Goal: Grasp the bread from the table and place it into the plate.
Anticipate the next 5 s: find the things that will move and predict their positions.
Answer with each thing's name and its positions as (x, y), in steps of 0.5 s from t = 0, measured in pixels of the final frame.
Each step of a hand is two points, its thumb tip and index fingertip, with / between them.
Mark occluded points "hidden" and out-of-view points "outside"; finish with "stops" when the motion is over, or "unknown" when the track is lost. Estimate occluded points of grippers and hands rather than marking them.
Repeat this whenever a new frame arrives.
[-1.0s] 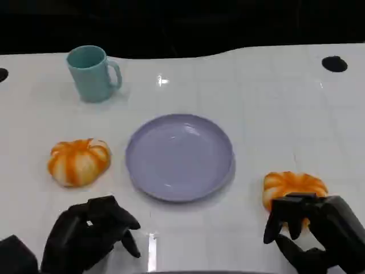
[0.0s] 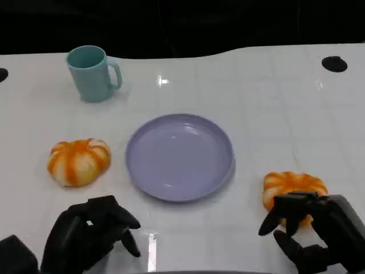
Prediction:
orange-striped bread bun: (295, 199) (295, 199) (295, 199) (295, 199) (294, 198) (289, 190) (291, 181) (290, 171) (256, 161) (221, 151) (193, 145)
hand on the right: (275, 232)/(260, 234) (278, 231)/(255, 204) (284, 233)/(256, 177) (294, 238)/(262, 175) (296, 235)/(266, 177) (290, 221)/(265, 171) (286, 207)/(269, 174) (283, 195)/(270, 165) (251, 186)/(235, 155) (218, 177)/(201, 146) (191, 170)/(172, 137)

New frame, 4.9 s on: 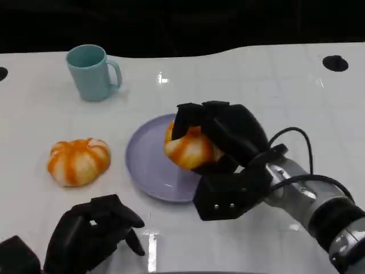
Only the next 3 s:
orange-striped bread bun: (194, 143) (187, 154) (180, 165) (176, 171) stops
hand on the right: (192, 170)/(173, 138) (189, 170)/(167, 133) (186, 170)/(160, 127) (195, 178)/(168, 135) (223, 197)/(198, 163) (249, 203)/(234, 204) (264, 214)/(253, 222)

